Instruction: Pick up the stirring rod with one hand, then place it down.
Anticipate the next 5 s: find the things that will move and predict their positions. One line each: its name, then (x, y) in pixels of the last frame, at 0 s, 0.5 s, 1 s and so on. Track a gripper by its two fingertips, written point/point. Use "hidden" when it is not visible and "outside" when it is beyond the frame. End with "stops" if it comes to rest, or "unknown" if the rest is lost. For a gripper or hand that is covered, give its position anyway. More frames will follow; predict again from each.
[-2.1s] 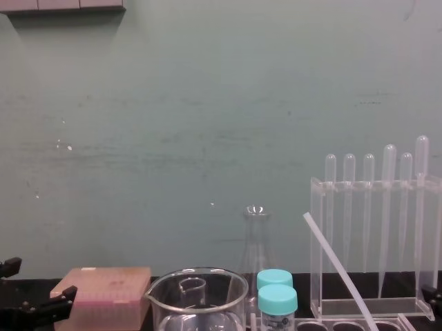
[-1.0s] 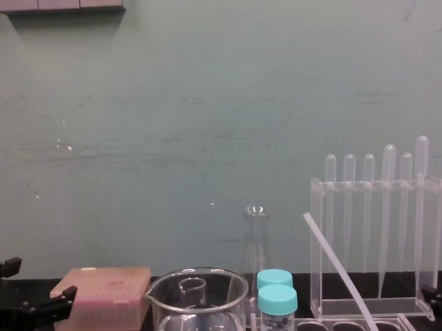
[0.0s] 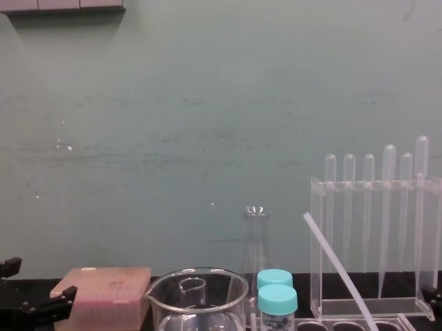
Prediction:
white stirring rod: (352, 290) (352, 290) (352, 290) (352, 290) (352, 290) (352, 290) (352, 290) (352, 290) (353, 271) (354, 247) (357, 179)
right black gripper: (425, 291)/(441, 266) (426, 289)/(441, 264) (403, 211)/(441, 185) (340, 193)/(388, 163) (301, 226)/(344, 202) (294, 250)/(336, 230) (294, 253)/(335, 234) (300, 249)/(328, 236) (309, 222)/(328, 214) (319, 190)/(332, 187) (335, 117)/(347, 115)

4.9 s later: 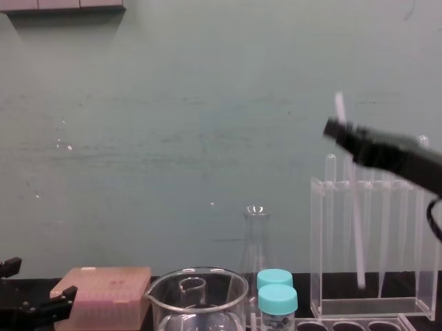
white stirring rod: (352, 190) (368, 164) (376, 184) (378, 191) stops
right black gripper: (329, 128)/(340, 127) (348, 104)/(362, 101) (354, 125)/(367, 121) (355, 132)/(369, 129) stops

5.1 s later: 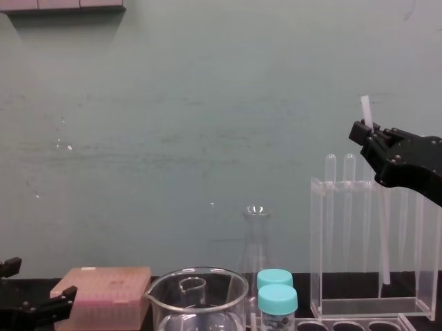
white stirring rod: (378, 190) (378, 190) (377, 193) (373, 205) (365, 238) (360, 263) (358, 275) (356, 274) (352, 290) stops
right black gripper: (355, 131)/(369, 128) (355, 131)/(369, 128) (352, 133)/(367, 130) (345, 144)/(360, 139) (334, 179)/(348, 175) (327, 208)/(339, 202) (322, 221)/(335, 214) (320, 221)/(334, 210) (309, 226)/(334, 205) (313, 214)/(352, 186) (358, 167)/(405, 145)

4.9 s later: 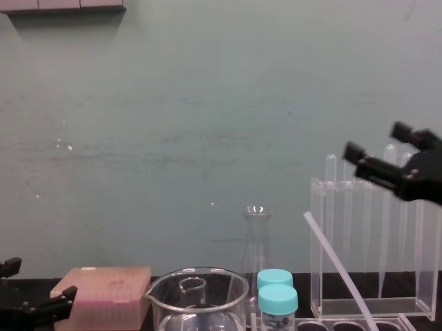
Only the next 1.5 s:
right black gripper: (349, 151)/(396, 130) (397, 229)/(441, 205) stops

